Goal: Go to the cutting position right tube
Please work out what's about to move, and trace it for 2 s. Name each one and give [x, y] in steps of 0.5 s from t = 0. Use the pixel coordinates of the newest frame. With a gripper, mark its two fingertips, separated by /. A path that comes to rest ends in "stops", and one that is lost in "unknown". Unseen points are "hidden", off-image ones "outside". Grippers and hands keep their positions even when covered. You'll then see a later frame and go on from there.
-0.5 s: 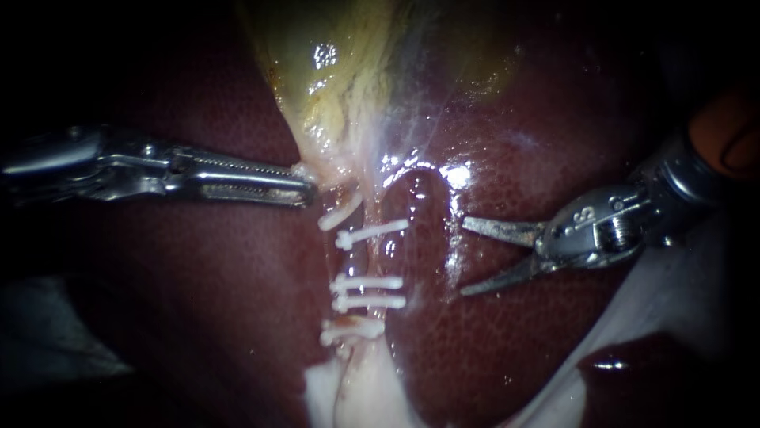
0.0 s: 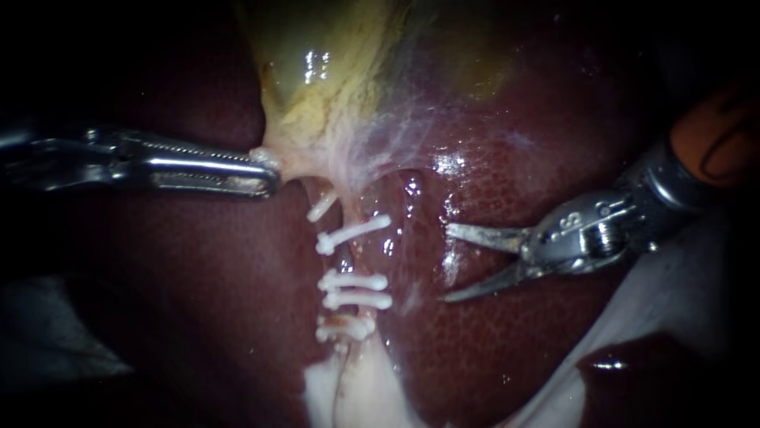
right gripper: [446, 229]/[444, 298] [386, 242]/[380, 300] [347, 243]/[347, 293] [306, 244]/[305, 291] [273, 245]/[272, 290]

